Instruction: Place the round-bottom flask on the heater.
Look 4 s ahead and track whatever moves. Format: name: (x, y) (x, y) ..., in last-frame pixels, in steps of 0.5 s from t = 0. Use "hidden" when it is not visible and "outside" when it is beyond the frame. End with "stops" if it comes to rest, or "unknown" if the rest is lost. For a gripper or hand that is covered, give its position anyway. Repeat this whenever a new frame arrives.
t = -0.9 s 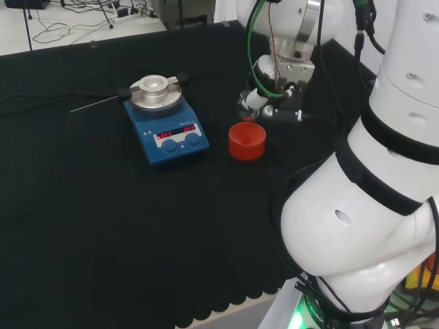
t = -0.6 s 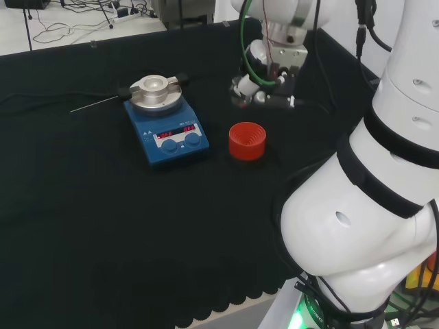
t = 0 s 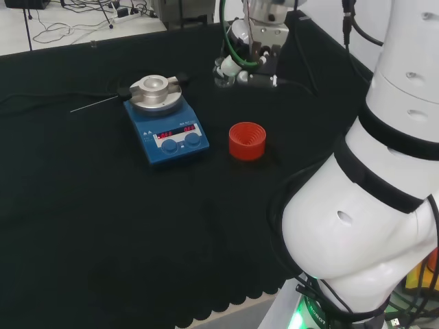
clear glass round-bottom flask: (224, 75) (196, 60) (170, 65) (161, 69) (151, 73) (150, 77) stops
robot's hand: (221, 68) (193, 52) (166, 57) (153, 58) (145, 63) (143, 68) (148, 69) (144, 61) (148, 61)

